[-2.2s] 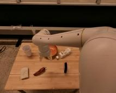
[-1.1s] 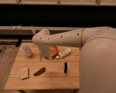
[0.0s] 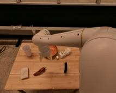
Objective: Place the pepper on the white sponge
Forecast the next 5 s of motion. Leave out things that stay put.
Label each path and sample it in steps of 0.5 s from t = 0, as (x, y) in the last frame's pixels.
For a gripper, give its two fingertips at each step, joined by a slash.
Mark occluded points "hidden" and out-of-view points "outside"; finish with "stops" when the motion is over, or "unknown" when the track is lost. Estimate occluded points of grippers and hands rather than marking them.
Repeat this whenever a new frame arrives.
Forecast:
dark red chili pepper: (40, 72) (40, 72) (40, 72) (40, 72) (40, 72) (40, 72) (40, 72) (40, 72) (41, 71) (43, 70) (43, 70)
robot's right gripper: (41, 61)/(52, 60) (41, 61)/(52, 60) (36, 67)/(46, 62) (36, 70)/(44, 62) (36, 74)/(42, 65) (36, 76)/(41, 67) (37, 76)/(42, 67) (37, 76)/(42, 67) (38, 75)/(41, 69) (37, 69)/(37, 69) (33, 70)/(35, 67)

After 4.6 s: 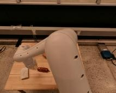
dark red chili pepper: (43, 70) (43, 70) (43, 70) (43, 70) (43, 70) (43, 70) (42, 70) (34, 69) (23, 71) (21, 72) (22, 72)
robot's right gripper: (36, 69)/(36, 69) (33, 71)/(36, 67) (35, 72)/(41, 63) (36, 72)/(43, 64) (38, 73)/(44, 65) (40, 74)/(45, 68) (42, 70)/(42, 69) (34, 69)/(34, 68) (21, 71)/(22, 70) (20, 72)/(21, 71) (21, 72)/(22, 72)

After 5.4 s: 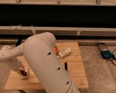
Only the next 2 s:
robot's right gripper: (22, 73)/(23, 72) (21, 75)/(27, 69) (19, 77)/(28, 66) (19, 77)/(28, 66) (19, 76)/(29, 66)

